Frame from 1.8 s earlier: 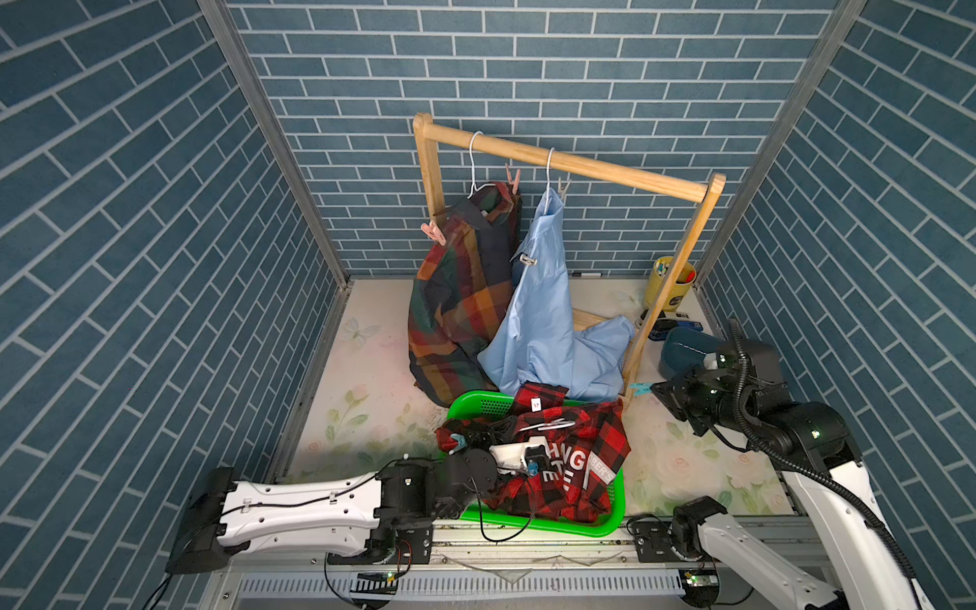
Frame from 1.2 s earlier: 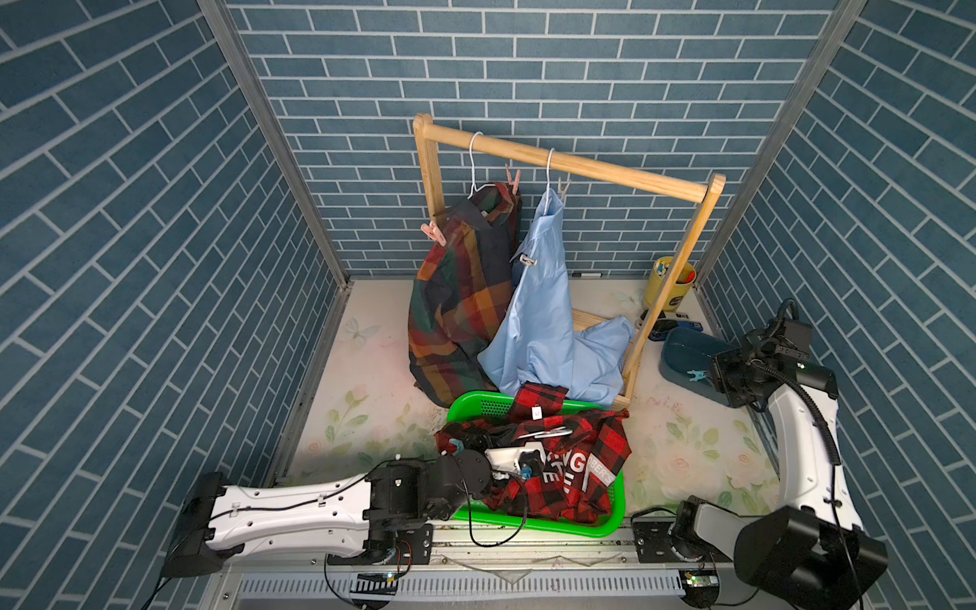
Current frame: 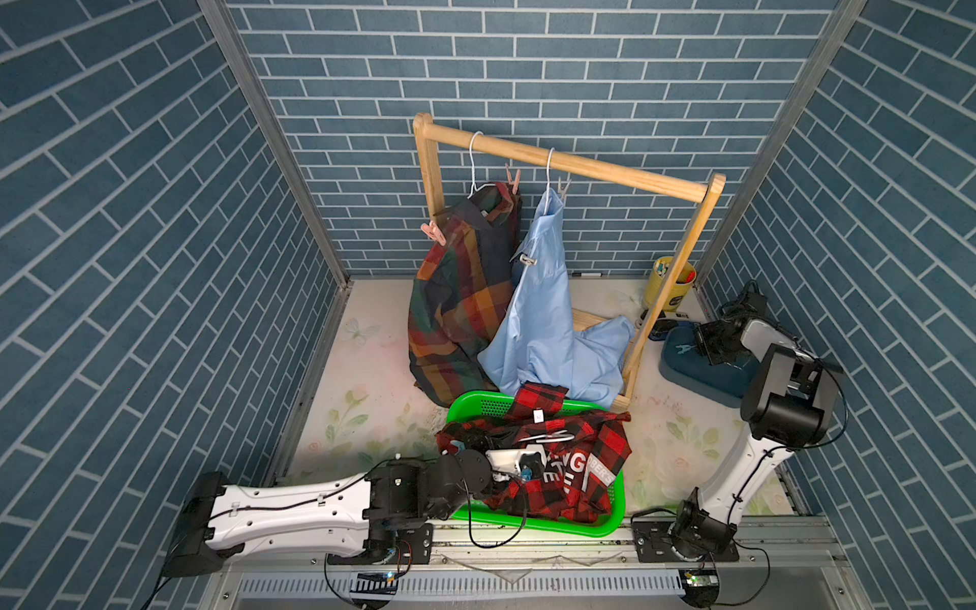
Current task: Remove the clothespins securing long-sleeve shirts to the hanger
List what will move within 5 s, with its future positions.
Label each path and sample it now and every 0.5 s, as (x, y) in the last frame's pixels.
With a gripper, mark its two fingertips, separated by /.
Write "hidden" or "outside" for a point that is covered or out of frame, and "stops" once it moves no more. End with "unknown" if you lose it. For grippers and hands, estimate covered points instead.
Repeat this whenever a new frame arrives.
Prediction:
teal clothespin: (456, 447) (456, 447) (456, 446) (456, 442) hidden hidden hidden hidden hidden (491, 364) (490, 370)
white wire hanger: (532, 438) (532, 438) (532, 438) (531, 435) (531, 425) (531, 413) (531, 413) (532, 412) (535, 407) (549, 403) (558, 407)
robot's left gripper: (518, 429)/(518, 431) (518, 429)/(518, 431) (518, 429)/(518, 431) (518, 425)/(518, 428) (520, 418)/(521, 420) (513, 413)/(513, 415) (512, 418)/(513, 420) (512, 417)/(513, 419) (512, 404)/(514, 413) (494, 364)/(510, 397) (470, 350)/(485, 383)
robot's right gripper: (692, 346)/(692, 347) (690, 343)/(693, 350) (688, 341)/(695, 359) (666, 330)/(681, 346) (632, 363)/(651, 370) (593, 403)/(608, 391) (562, 416)/(573, 399) (557, 416)/(563, 407) (562, 421)/(563, 418) (578, 422)/(579, 420) (581, 428)/(583, 426)

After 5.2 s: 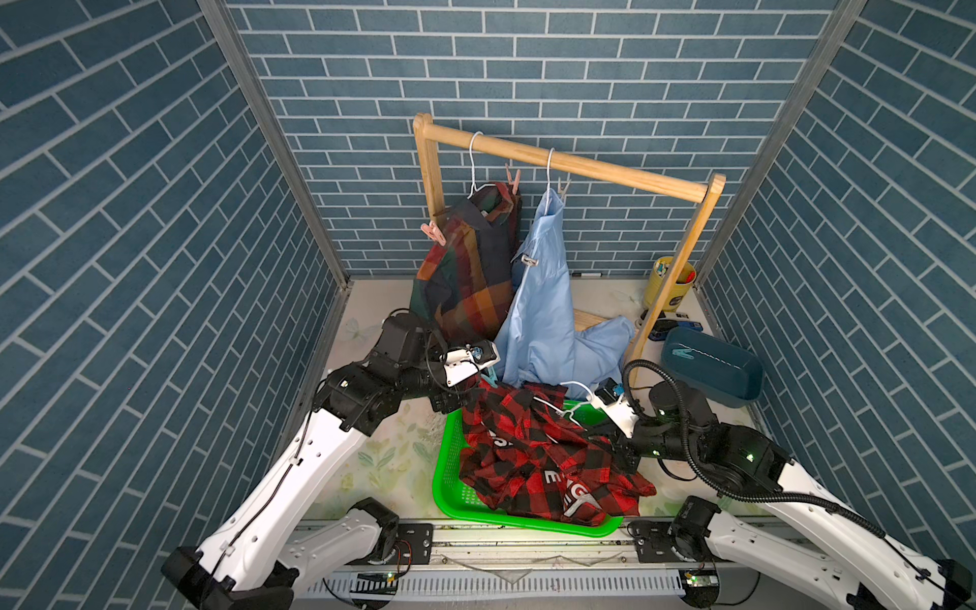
teal clothespin: (490, 374) (497, 396) hidden hidden hidden hidden hidden hidden hidden (515, 409) (523, 409)
white wire hanger: (560, 412) (561, 422) (560, 426) (560, 427) (560, 427) (556, 426) (549, 424) (528, 420) (543, 403) stops
robot's left gripper: (473, 357)/(484, 390) (476, 373)/(480, 408) (476, 383)/(478, 414) (478, 396)/(478, 417) (477, 401)/(477, 412) (474, 403)/(474, 413) (457, 403)/(459, 412) (455, 396)/(457, 405) (473, 395)/(475, 404) (505, 402)/(507, 411) (516, 403)/(517, 412)
robot's right gripper: (583, 435)/(584, 433) (584, 446)/(585, 443) (583, 447)/(584, 445) (585, 449)/(585, 446) (585, 448)/(586, 445) (585, 447)/(585, 445) (580, 445)/(581, 443) (544, 444)/(549, 435) (552, 431)/(577, 399) (546, 416)/(560, 389) (529, 420)/(537, 396)

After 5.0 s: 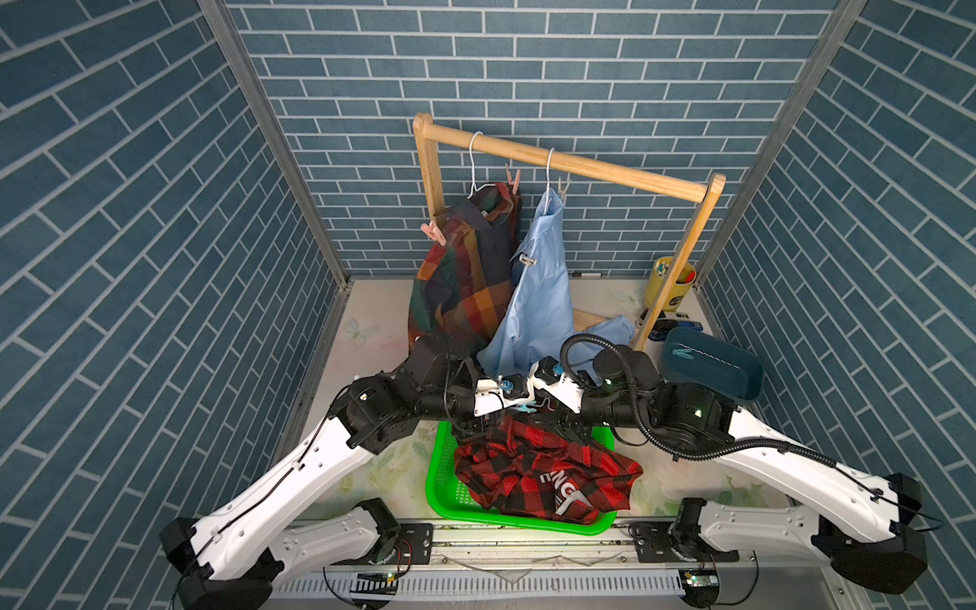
robot's right gripper: (529, 420)/(537, 395) (528, 420)/(534, 399) (528, 421)/(534, 399) (528, 422)/(534, 401) (527, 421)/(531, 407) (529, 422)/(532, 412) (529, 423)/(531, 415) (530, 424)/(532, 417) (530, 427)/(534, 411) stops

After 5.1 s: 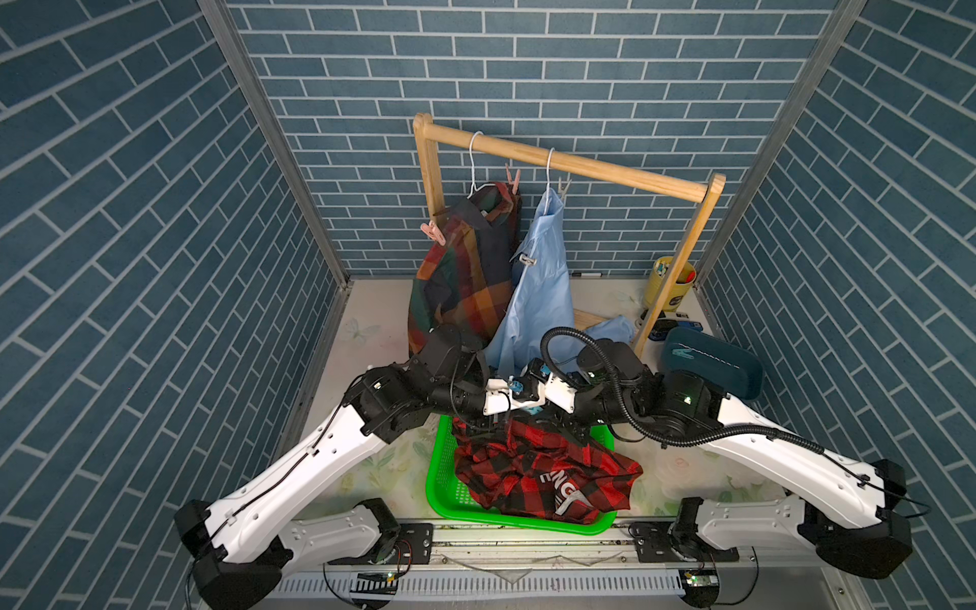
teal clothespin: (531, 410) (531, 410) (531, 409) hidden hidden hidden hidden hidden (694, 369) hidden hidden
robot's left gripper: (529, 411)/(529, 415) (529, 404)/(529, 425) (527, 387)/(529, 441) (489, 360)/(511, 407) (475, 345)/(508, 381) (477, 357)/(510, 390) (483, 360)/(514, 395) (484, 361)/(515, 396) (496, 372)/(523, 407) (538, 384)/(552, 411) (542, 392)/(550, 408)
robot's right gripper: (530, 421)/(534, 410) (532, 419)/(534, 412) (532, 417)/(534, 410) (558, 373)/(562, 368) (667, 351)/(674, 352) (705, 367)/(710, 371) (698, 356)/(704, 362) (692, 350)/(704, 363) (670, 345)/(684, 354) (636, 386)/(644, 389) (634, 395)/(641, 398)

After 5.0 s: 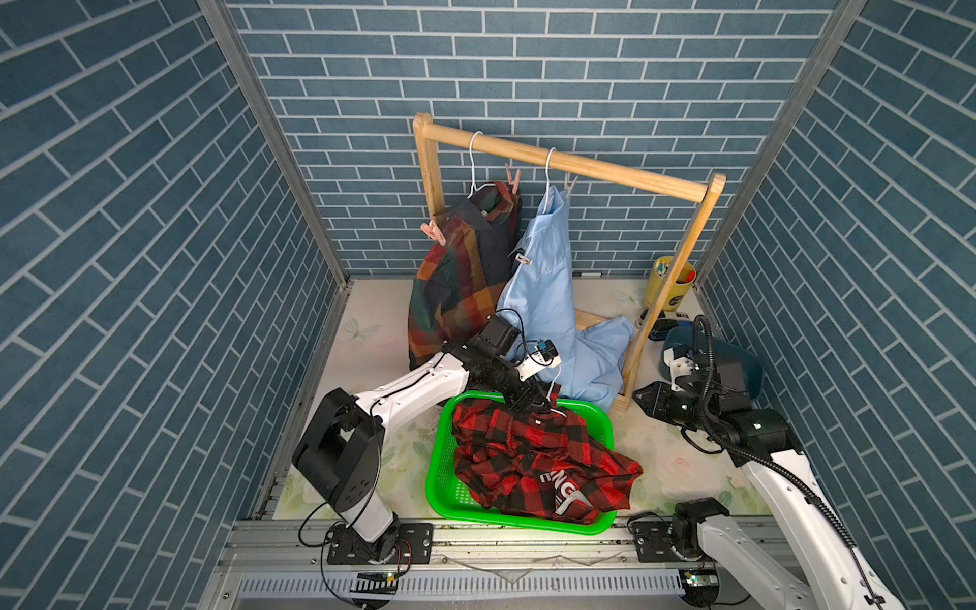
red and black plaid shirt: (538, 459) (538, 459) (538, 459) (540, 457) (542, 454) (540, 453) (527, 450) (514, 449) stops
white wire hanger: (544, 404) (544, 404) (546, 406) (546, 404) (546, 403) (541, 401) (523, 398) (505, 396) (499, 399) stops
robot's left gripper: (542, 392)/(550, 408) (544, 397)/(550, 408) (545, 401)/(549, 408) (545, 400)/(552, 411) (546, 404)/(548, 408) (545, 402)/(545, 404) (517, 395)/(518, 396) (499, 394)/(500, 395) (494, 396)/(496, 398) (488, 399)/(489, 401) (484, 397)/(485, 399)
robot's right gripper: (634, 395)/(641, 398) (626, 400)/(635, 403) (625, 399)/(634, 402) (625, 399)/(634, 402) (625, 399)/(634, 402) (625, 398)/(634, 401) (607, 399)/(622, 399) (538, 415)/(578, 398) (534, 411)/(556, 402) (558, 402)/(559, 402) (572, 404)/(572, 404)

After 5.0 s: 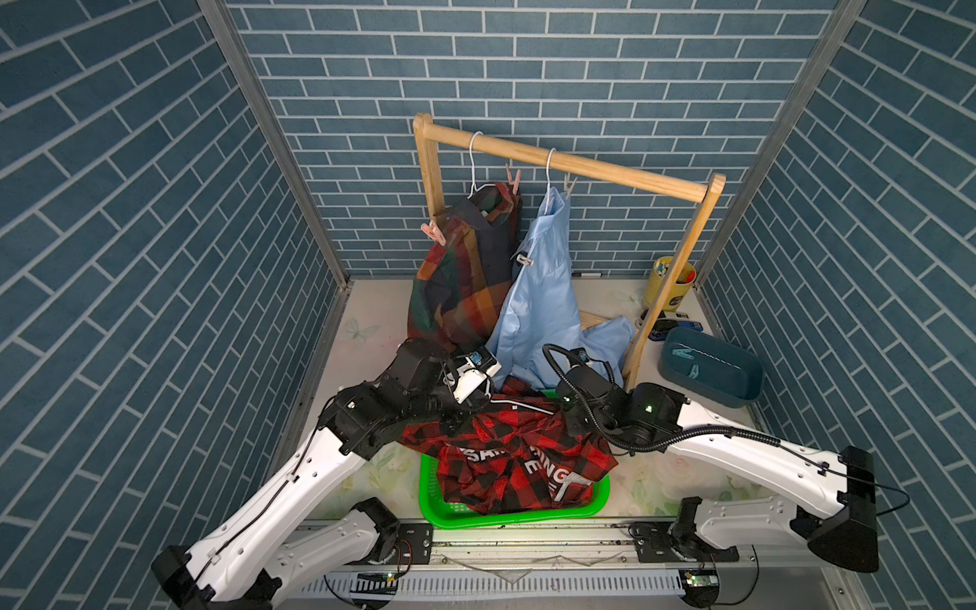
red and black plaid shirt: (511, 448) (511, 445) (511, 444) (511, 442) (511, 438) (504, 438) (495, 439) (492, 442) (490, 442) (490, 441) (507, 443)
white wire hanger: (496, 400) (493, 389) (490, 386) (493, 384) (497, 377) (493, 375) (484, 377) (481, 382) (479, 381) (477, 378) (556, 368)
robot's left gripper: (484, 397)/(485, 399) (480, 387)/(482, 389) (477, 383)/(478, 384) (480, 381)/(482, 383) (488, 374)/(489, 375) (485, 367)/(487, 368) (474, 374)/(475, 375) (468, 381)/(470, 382) (463, 379)/(465, 380) (461, 374)/(463, 375) (439, 352)/(439, 352)
robot's right gripper: (572, 404)/(572, 404) (580, 403)/(580, 403) (580, 408)/(580, 408) (585, 398)/(585, 398) (569, 397)/(569, 397) (563, 398)/(563, 398) (568, 393)/(568, 393) (567, 393)/(567, 393) (565, 393)/(565, 393) (568, 392)/(568, 392) (603, 414)/(603, 414)

